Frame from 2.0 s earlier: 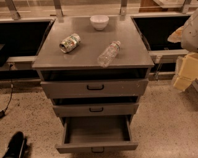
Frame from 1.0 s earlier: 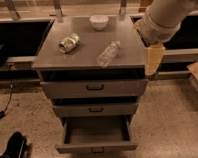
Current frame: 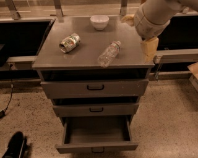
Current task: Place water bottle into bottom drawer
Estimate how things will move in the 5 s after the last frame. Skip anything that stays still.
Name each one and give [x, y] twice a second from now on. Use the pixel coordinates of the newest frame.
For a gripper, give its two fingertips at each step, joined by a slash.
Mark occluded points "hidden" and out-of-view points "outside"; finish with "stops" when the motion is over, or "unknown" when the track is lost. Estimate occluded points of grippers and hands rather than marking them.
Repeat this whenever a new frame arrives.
clear plastic water bottle: [109, 54] [109, 54] [109, 54] [109, 54] [109, 54] [112, 52] [119, 47] [138, 48] [144, 64] [151, 80] [143, 88]
robot gripper with yellow fingers: [121, 20]/[147, 62] [109, 33]/[140, 62] [96, 46]/[133, 62] [90, 56]/[125, 62] [94, 59]/[118, 63] [99, 58]/[116, 62] [105, 50]/[121, 58] [120, 43]/[135, 60] [129, 55]/[139, 74] [138, 67]/[143, 88] [132, 75]/[135, 96]

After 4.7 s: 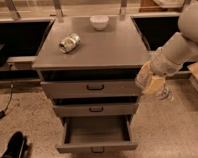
clear plastic water bottle: [153, 85] [138, 90] [123, 94] [122, 99] [119, 110] [115, 119] [113, 122] [109, 124] [110, 129] [112, 133] [111, 133]
robot gripper with yellow fingers: [141, 71]/[144, 93] [127, 77]/[130, 97] [114, 84]/[115, 101] [114, 88]/[115, 105] [112, 100]/[113, 115] [110, 110]/[110, 124] [108, 112]/[107, 126] [104, 116]/[104, 129] [105, 121]/[105, 134] [106, 126]/[107, 138] [105, 126]/[106, 138]

